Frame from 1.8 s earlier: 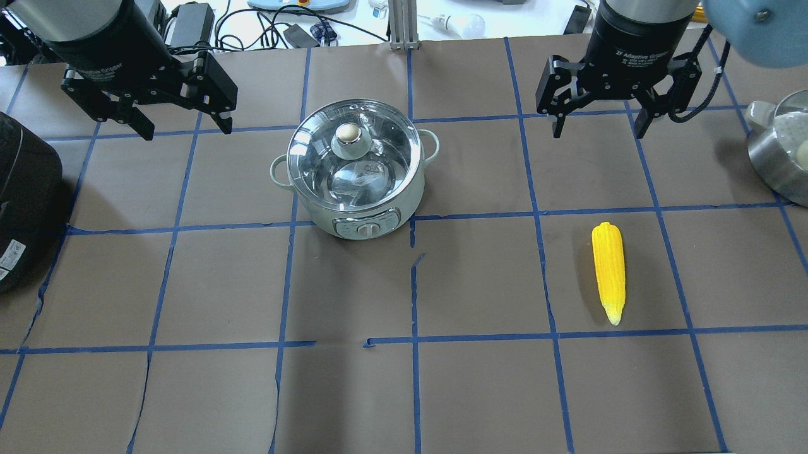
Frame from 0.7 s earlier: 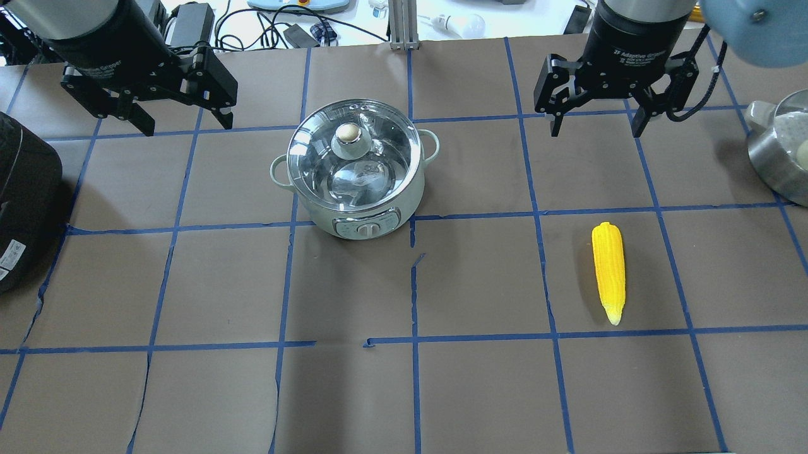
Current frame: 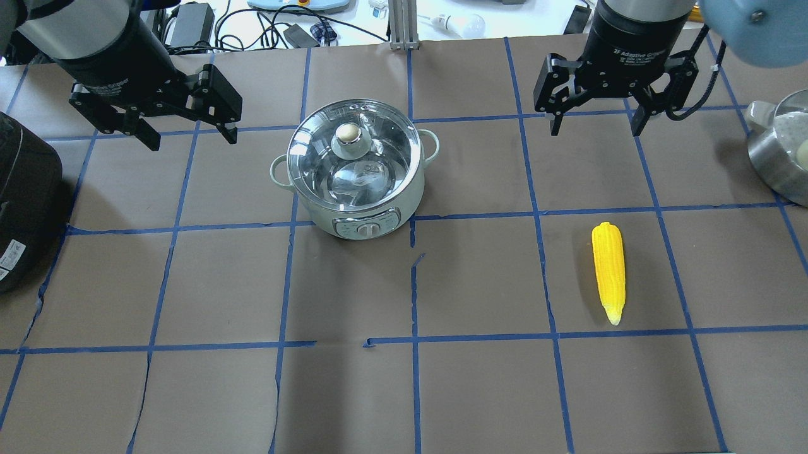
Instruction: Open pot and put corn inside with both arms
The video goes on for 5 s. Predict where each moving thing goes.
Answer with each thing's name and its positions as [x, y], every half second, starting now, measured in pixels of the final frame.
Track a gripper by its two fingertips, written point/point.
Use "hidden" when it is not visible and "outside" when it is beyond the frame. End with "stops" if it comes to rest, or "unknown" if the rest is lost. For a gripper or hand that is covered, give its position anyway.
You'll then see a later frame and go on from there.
glass pot lid: [355, 155] [355, 155] [355, 155] [355, 155] [355, 155] [355, 155] [355, 155] [355, 155] [355, 153] [348, 150] [272, 135]
robot's left gripper: [162, 145]/[232, 138] [161, 143]/[232, 136] [163, 144]/[233, 136] [175, 136]/[243, 127] [257, 105]/[317, 93] [310, 124]/[363, 119] [319, 134]/[368, 130] [327, 137]/[371, 133] [336, 139]/[366, 137] [330, 110]/[358, 108] [258, 99]/[287, 96]
robot's right gripper: [557, 131]/[631, 131] [559, 130]/[633, 131] [561, 131]/[636, 131] [565, 124]/[640, 125] [610, 100]/[684, 108] [678, 143]/[743, 157] [627, 204]/[683, 218] [590, 233]/[640, 244] [580, 269]/[628, 280] [590, 272]/[638, 282] [591, 264]/[624, 272]

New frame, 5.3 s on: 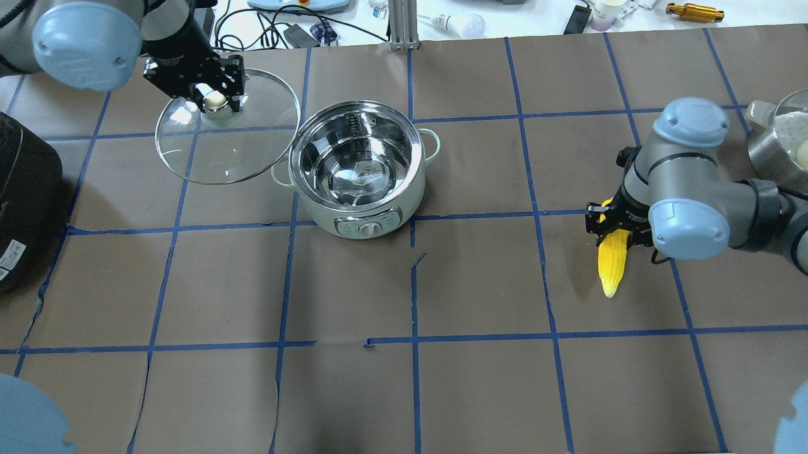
glass pot lid: [227, 126] [179, 173] [175, 205] [173, 215] [172, 221] stops
yellow corn cob: [612, 247] [560, 159] [438, 116] [388, 121] [363, 141] [358, 156] [360, 163] stops
robot's left gripper: [206, 109]/[234, 107] [157, 159]/[182, 155] [157, 194]/[181, 191] [154, 207]/[177, 204] [155, 210]/[178, 208] [152, 212]/[175, 209] [151, 213]/[174, 210] [151, 213]/[174, 211] [134, 203]/[174, 199] [140, 152]/[190, 140] [200, 129]/[260, 120]
robot's right gripper: [599, 242]/[622, 248] [554, 151]/[578, 155] [426, 101]/[445, 103] [361, 113]/[380, 115] [349, 136]/[367, 135] [350, 152]/[371, 149] [341, 142]/[389, 137] [411, 92]/[466, 93] [513, 104]/[577, 106] [555, 140]/[623, 137] [562, 146]/[631, 140]

